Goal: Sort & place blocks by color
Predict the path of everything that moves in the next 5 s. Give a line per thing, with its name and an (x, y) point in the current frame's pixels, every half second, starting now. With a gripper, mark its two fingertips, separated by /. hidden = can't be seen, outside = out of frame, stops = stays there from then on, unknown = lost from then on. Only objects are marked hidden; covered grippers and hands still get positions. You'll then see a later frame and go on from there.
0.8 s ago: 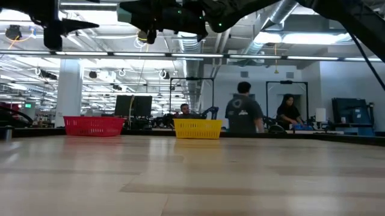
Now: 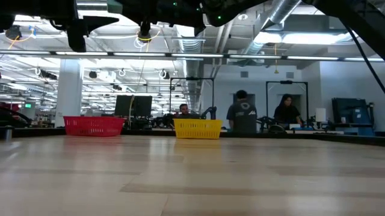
green block: (115, 5) (113, 3) (117, 14) (103, 77) hidden hidden hidden hidden hidden hidden hidden
robot's left gripper: (119, 19)/outside (119, 11)/outside (122, 22)/(121, 12) (101, 77)/(107, 74) (101, 116)/(107, 115) (106, 115)/(118, 113) (108, 74)/(121, 62) (119, 21)/(118, 2) outside (91, 14)/(91, 14) (94, 31)/(94, 31)
robot's right gripper: outside outside/(109, 3) (115, 3)/(118, 23) (158, 31)/(162, 51) (158, 35)/(164, 55) (162, 42)/(169, 60) (195, 22)/(199, 37) (233, 8)/(234, 27) (252, 31)/(252, 33) (263, 47)/(263, 47) (269, 56)/(269, 57)

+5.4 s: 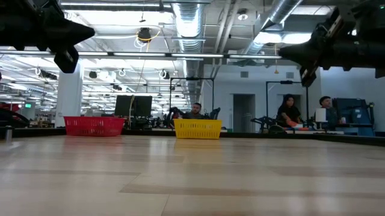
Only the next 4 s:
robot's left gripper: (94, 33)/(94, 33) (95, 41)/(95, 41) (96, 57)/(96, 57) stops
robot's right gripper: (278, 52)/(278, 52) (294, 64)/(294, 64) (295, 70)/(294, 71) stops

